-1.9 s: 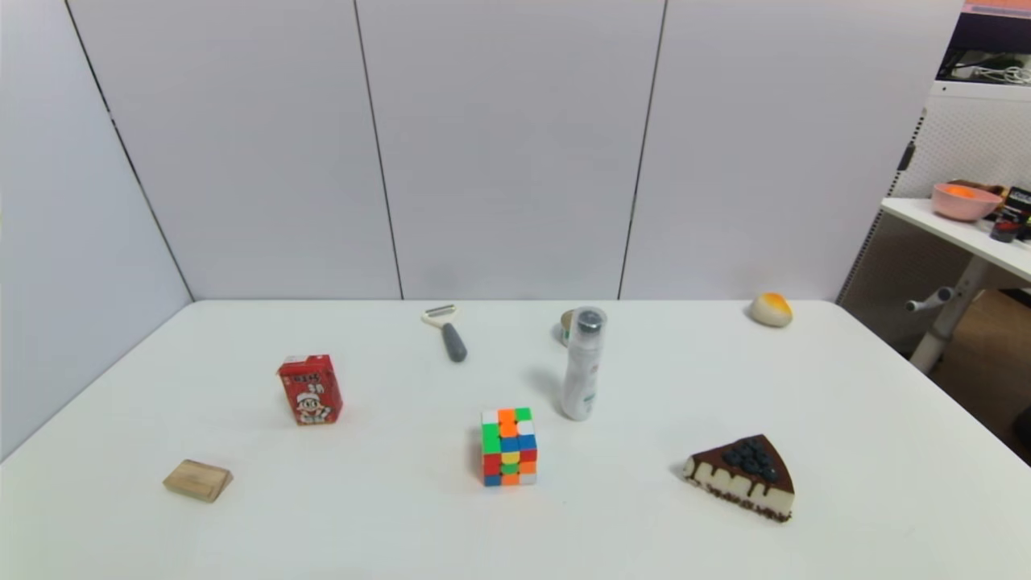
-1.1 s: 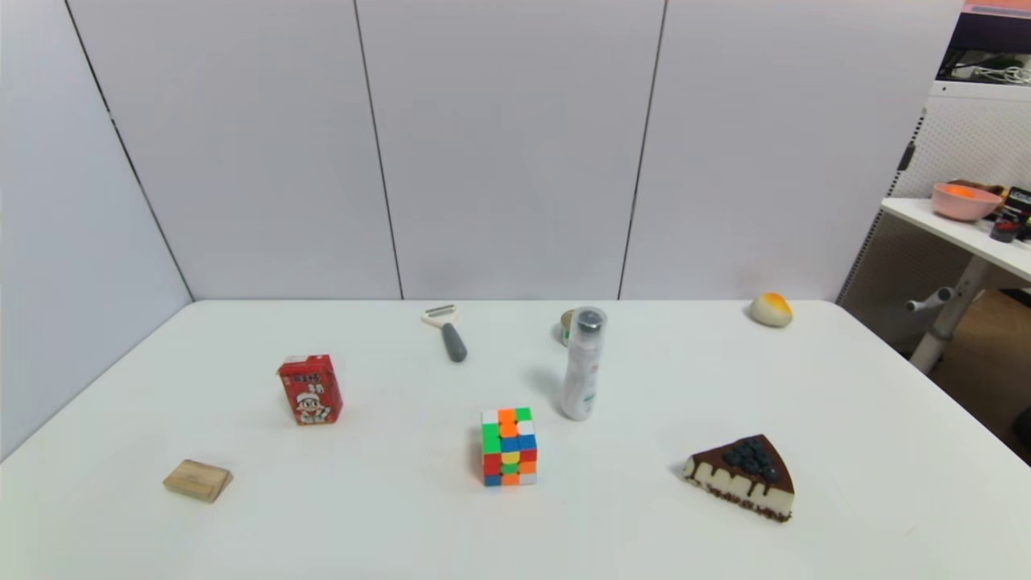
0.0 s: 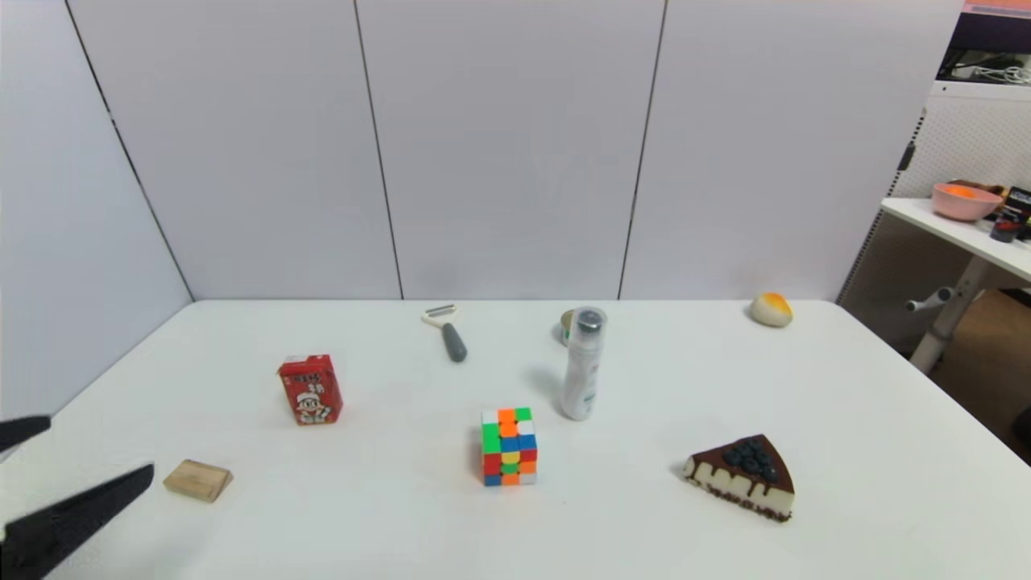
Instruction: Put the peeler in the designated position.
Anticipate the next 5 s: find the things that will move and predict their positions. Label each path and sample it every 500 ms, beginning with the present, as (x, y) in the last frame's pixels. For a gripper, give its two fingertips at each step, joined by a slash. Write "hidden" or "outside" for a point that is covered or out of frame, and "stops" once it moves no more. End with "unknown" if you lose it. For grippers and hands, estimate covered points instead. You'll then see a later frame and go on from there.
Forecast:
robot's left gripper: (30, 431)/(139, 480) (317, 252)/(385, 281) (421, 262)/(482, 277) (420, 297)/(479, 309) (426, 317)/(485, 323) (421, 324)/(480, 328) (426, 329)/(485, 333) (429, 335)/(489, 335) stops

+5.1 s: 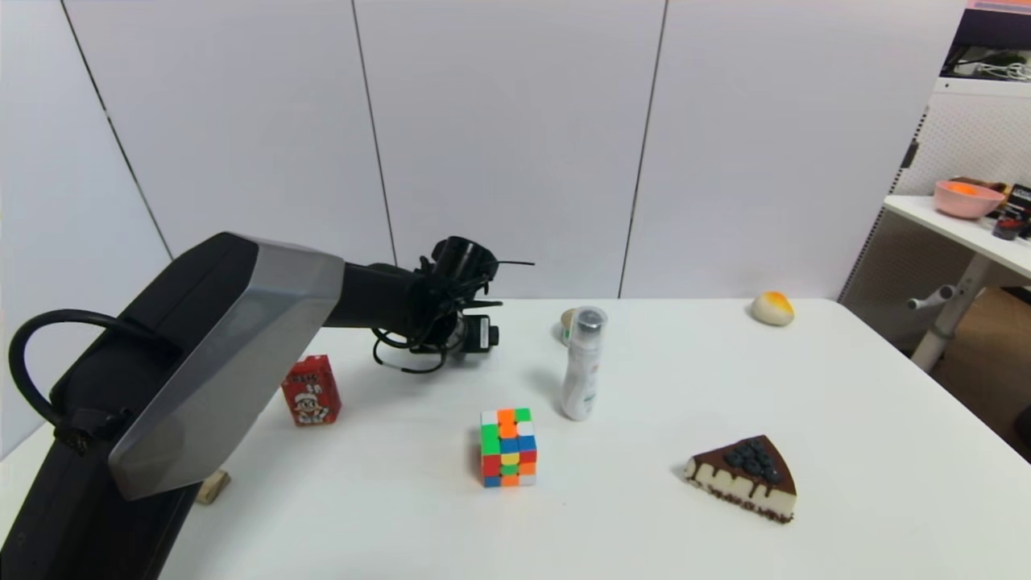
peeler with gray handle: (446, 332) (446, 332) (446, 332) (446, 332) (442, 324) (433, 309) (453, 302) (487, 299) (512, 296) hidden hidden
robot's left gripper: (431, 339)/(490, 340) (431, 339)/(490, 340) (435, 338)/(485, 339) (456, 337)/(465, 338) (455, 336)/(465, 336) (439, 314)/(449, 315) (423, 301)/(435, 302) (466, 296)/(481, 298) (532, 336)/(552, 338) (591, 439)/(615, 440) (616, 487)/(637, 489)

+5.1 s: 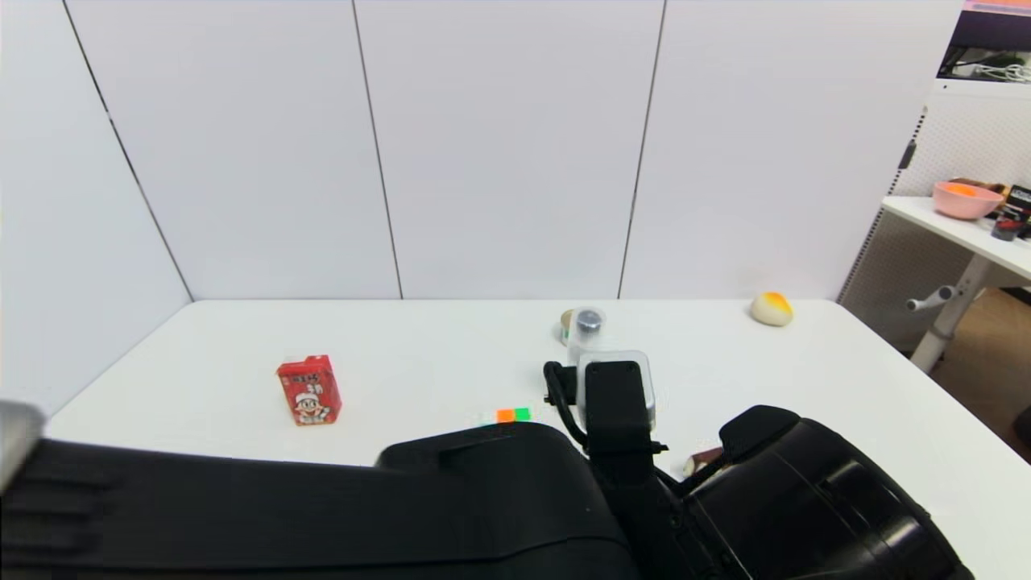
robot's left gripper: (620, 489)/(641, 491) (619, 486)/(637, 488) (615, 469)/(631, 469) (609, 462)/(625, 462) (621, 466)/(637, 466) (606, 466)/(654, 466) (587, 459)/(667, 459) (523, 417)/(617, 423) (441, 349)/(530, 357) (349, 242)/(431, 256) (268, 136)/(356, 163)

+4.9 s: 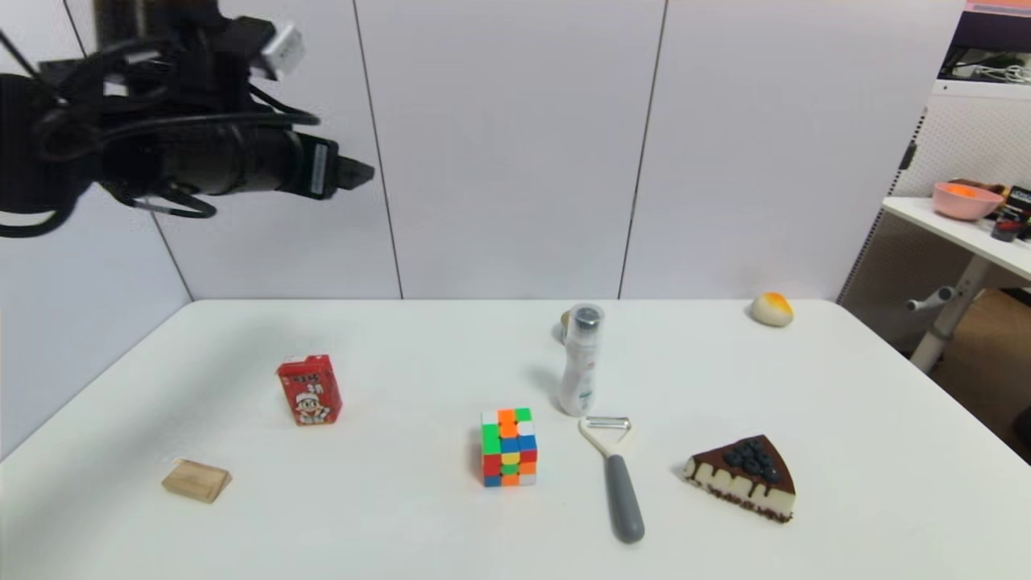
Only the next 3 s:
robot's left gripper: (286, 148)/(371, 173) (65, 107)/(196, 135) outside outside outside outside outside

